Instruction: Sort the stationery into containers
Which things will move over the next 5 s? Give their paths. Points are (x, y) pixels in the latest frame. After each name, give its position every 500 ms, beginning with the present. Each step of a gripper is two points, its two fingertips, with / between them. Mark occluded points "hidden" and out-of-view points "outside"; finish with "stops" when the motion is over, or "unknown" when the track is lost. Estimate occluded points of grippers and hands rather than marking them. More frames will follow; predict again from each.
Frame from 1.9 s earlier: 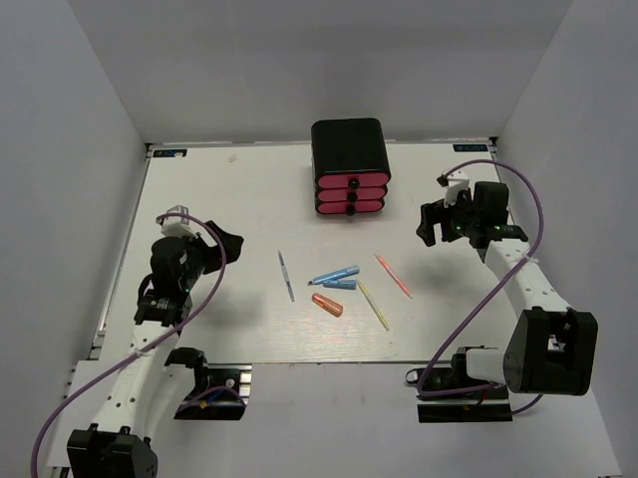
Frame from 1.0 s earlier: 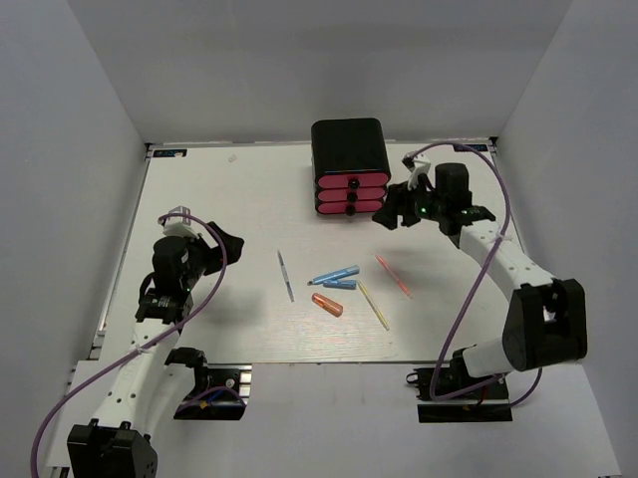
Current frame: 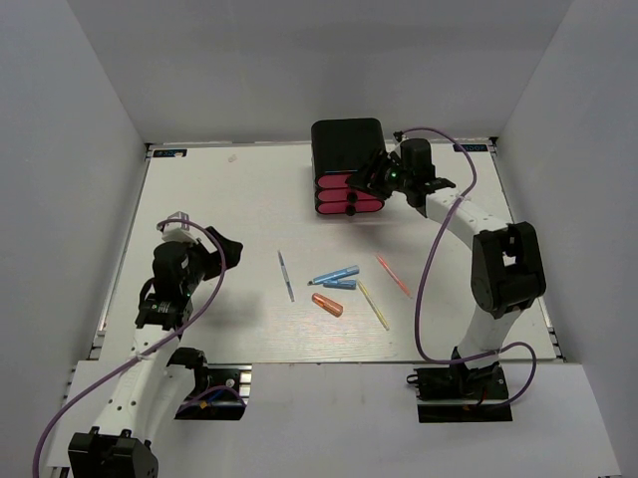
pink drawer with knob: (352, 174) (352, 178) (353, 191) stops
thin blue pen: (286, 276) (286, 276) (286, 276) (286, 276) (286, 276) (294, 267) (305, 226) (331, 175) (341, 173) (355, 199) (358, 204)
robot's left gripper: (214, 254)/(239, 244) (218, 254)/(242, 243) (238, 258)/(260, 246) (255, 259)/(279, 250) (275, 264)/(293, 259) (286, 270)/(289, 269) (294, 234)/(296, 234) (337, 170)/(339, 172) (351, 166)/(353, 168) (349, 159)/(358, 170) (321, 157)/(345, 173)
robot's right gripper: (346, 181)/(357, 188) (348, 184)/(355, 187) (352, 208)/(360, 212) (347, 211)/(367, 220) (358, 236)/(379, 236) (364, 240)/(385, 232) (373, 251)/(373, 251) (372, 266)/(372, 266) (374, 275)/(374, 272) (375, 275)/(376, 269) (380, 273)/(382, 269)

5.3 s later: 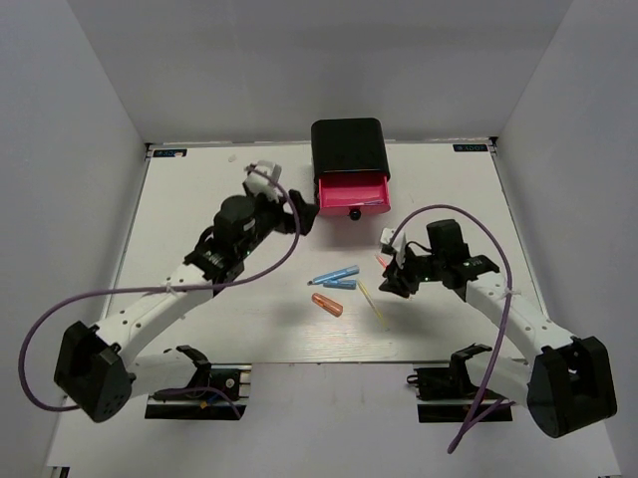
thin yellow pen: (373, 305) (373, 304) (375, 302) (376, 292) (362, 256) (343, 197) (347, 188) (354, 205) stops
short blue case: (340, 285) (340, 285) (338, 287) (331, 295) stops
robot's left gripper: (288, 198)/(318, 206) (274, 249)/(301, 246) (271, 250)/(299, 246) (276, 257)/(301, 252) (284, 264)/(306, 258) (284, 265)/(307, 260) stops
robot's right gripper: (378, 288)/(381, 276) (374, 310)/(379, 298) (371, 302)/(374, 297) (378, 297)/(379, 296) (363, 266)/(364, 264) (340, 195)/(341, 193) (345, 184)/(346, 183) (356, 190)/(363, 168) (396, 225)/(396, 224) (394, 288)/(402, 275) (397, 282)/(401, 275)

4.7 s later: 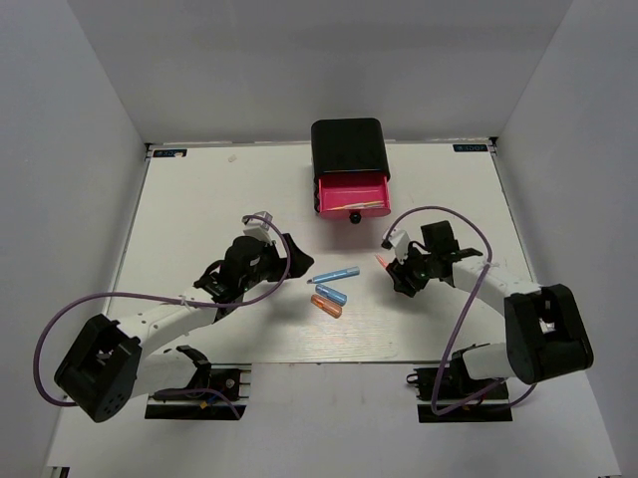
thin orange pen: (395, 276) (392, 276) (373, 238) (357, 214) (350, 204) (353, 210) (353, 212) (350, 213) (347, 210) stops
robot's left gripper: (287, 261)/(312, 259) (287, 262)/(311, 259) (287, 261)/(311, 258) (287, 261)/(311, 259) (287, 260)/(312, 258) (317, 246)/(330, 245) (317, 237)/(329, 236) (313, 232)/(326, 231) (307, 235)/(321, 233) (284, 231)/(302, 227) (283, 215)/(301, 209)
robot's right gripper: (395, 288)/(403, 275) (397, 281)/(398, 278) (384, 257)/(384, 256) (363, 192)/(363, 190) (356, 196)/(358, 183) (376, 210)/(376, 210) (370, 264)/(375, 259) (356, 245)/(365, 243) (353, 231)/(361, 229) (352, 221)/(360, 219) (354, 220)/(361, 218)

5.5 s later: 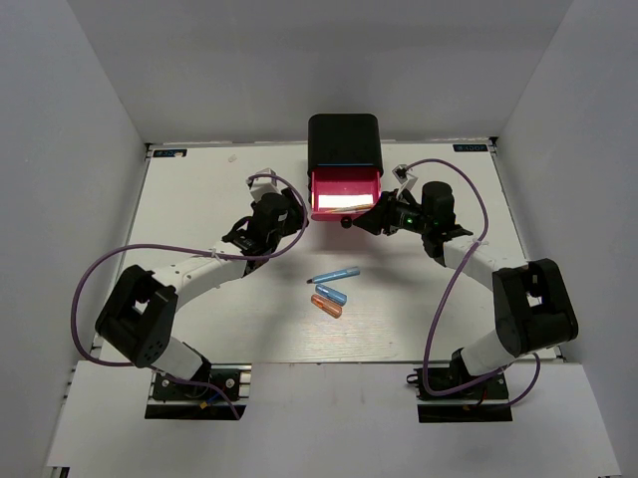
robot's left gripper: (287, 216)/(304, 210) (293, 215)/(310, 210) (293, 215)/(311, 210) (286, 214)/(304, 208) (289, 216)/(307, 211) (293, 215)/(311, 209) (293, 211)/(312, 205) (273, 229)/(292, 222) (275, 237)/(293, 231) (285, 236)/(302, 231) (285, 239)/(302, 234)

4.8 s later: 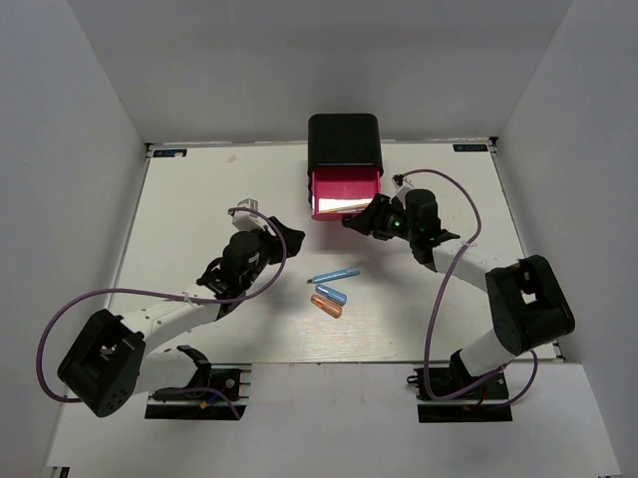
pink drawer with knob: (346, 193) (346, 192) (346, 189) (346, 181) (345, 173) (345, 169) stops
thin blue pen: (350, 209) (350, 208) (350, 202) (350, 196) hidden hidden hidden hidden hidden hidden hidden
thin yellow pen: (347, 208) (347, 207) (347, 201) (348, 194) hidden hidden hidden hidden hidden hidden hidden
thin orange pen: (346, 209) (346, 208) (346, 202) (347, 195) hidden hidden hidden hidden hidden hidden hidden
robot's left gripper: (286, 237)/(303, 232) (285, 239)/(302, 235) (285, 240)/(302, 236) (285, 242)/(302, 238) (281, 245)/(298, 240) (279, 248)/(296, 243) (279, 248)/(296, 243) (277, 250)/(294, 245) (275, 253)/(293, 248) stops
robot's right gripper: (348, 222)/(358, 225) (343, 217)/(353, 219) (343, 216)/(350, 217) (344, 198)/(352, 199) (343, 179)/(351, 180) (342, 174)/(352, 174) (349, 201)/(358, 201) (348, 204)/(352, 205) (343, 193)/(351, 194) (340, 189)/(350, 191) (339, 188)/(347, 190)

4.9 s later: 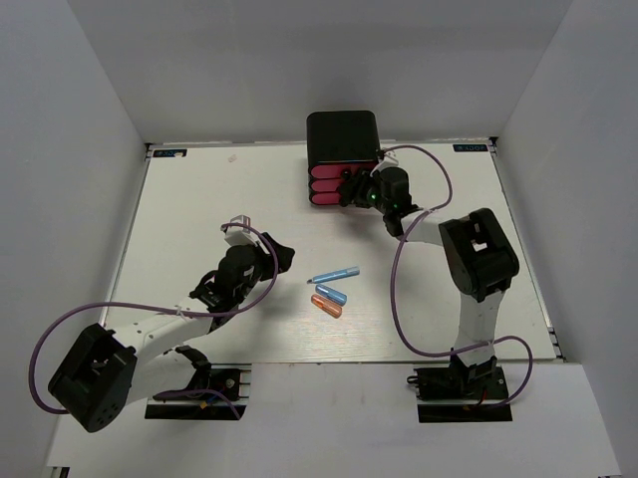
blue highlighter: (334, 276) (334, 276) (334, 276) (334, 276) (334, 276) (334, 276) (333, 275) (330, 250) (325, 202) (341, 182) (342, 194)
robot's left gripper: (275, 255)/(292, 250) (279, 252)/(296, 248) (288, 253)/(305, 253) (289, 252)/(307, 254) (289, 256)/(300, 256) (279, 261)/(295, 261) stops
robot's right gripper: (338, 188)/(348, 190) (341, 196)/(349, 197) (340, 207)/(355, 208) (347, 231)/(362, 229) (353, 275)/(350, 262) (352, 282)/(346, 267) (347, 278)/(343, 264) (346, 269)/(345, 264) (340, 205)/(340, 200) (356, 185)/(356, 180) (357, 195)/(357, 183)

